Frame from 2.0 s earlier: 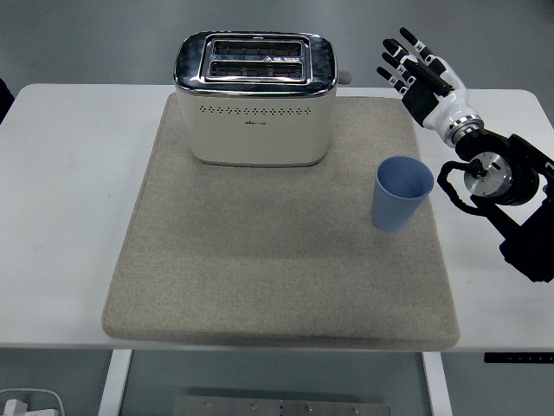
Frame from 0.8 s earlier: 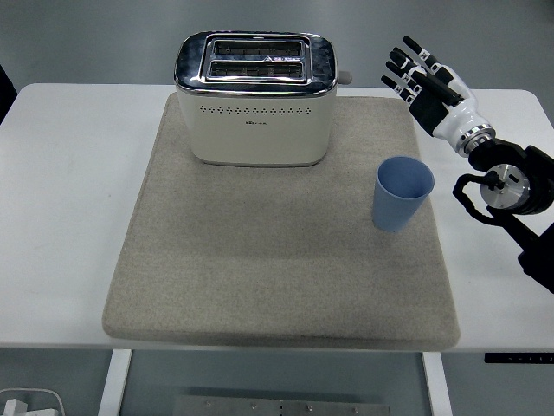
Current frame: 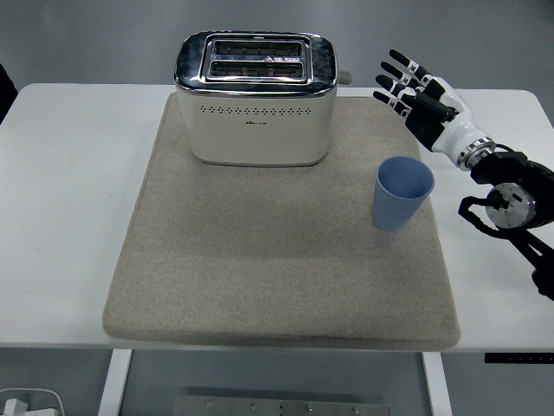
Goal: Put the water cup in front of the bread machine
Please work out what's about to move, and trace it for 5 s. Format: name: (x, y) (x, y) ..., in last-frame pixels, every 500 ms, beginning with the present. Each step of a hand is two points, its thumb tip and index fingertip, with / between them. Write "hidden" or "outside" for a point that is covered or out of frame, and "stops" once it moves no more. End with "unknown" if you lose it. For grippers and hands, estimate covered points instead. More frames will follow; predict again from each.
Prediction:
black and white robot hand: (403, 98)/(391, 52) (436, 96)/(423, 47) (465, 123)/(447, 68) (447, 153)/(442, 97) (442, 184)/(439, 124) (438, 199)/(434, 139) (424, 205)/(422, 145) (410, 209)/(408, 151) (401, 209)/(399, 152) (388, 209)/(387, 153) (380, 206)/(380, 151)

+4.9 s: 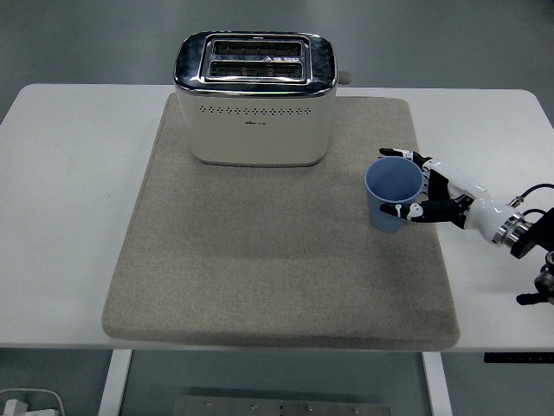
blue plastic cup: (392, 192) (389, 196) (386, 192) (362, 181) (329, 172) (293, 178) (261, 183) (245, 183) (239, 178) (233, 181) (244, 179)
black and white robot hand: (381, 207)/(381, 151) (378, 204)/(377, 153) (376, 196)/(374, 166) (353, 185)/(353, 157) (321, 177)/(320, 146) (283, 184)/(281, 150) (249, 189)/(248, 155) (230, 188)/(230, 154) (223, 183)/(226, 149) (216, 185)/(220, 151) (226, 183)/(233, 151)

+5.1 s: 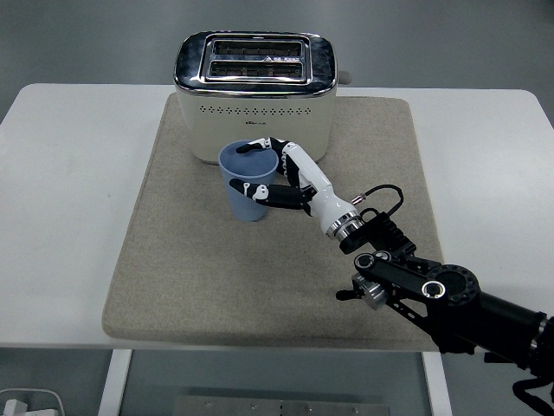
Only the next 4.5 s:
blue plastic cup: (248, 179) (253, 183) (251, 178) (260, 185) stops
black and white robot hand: (230, 182)/(237, 151) (235, 186)/(248, 137) (234, 182)/(248, 124) (236, 184)/(248, 123) (243, 182)/(258, 120) (266, 173)/(279, 112) (325, 148)/(341, 88) (396, 121)/(411, 62) (418, 137)/(397, 90) (393, 119)/(365, 73)

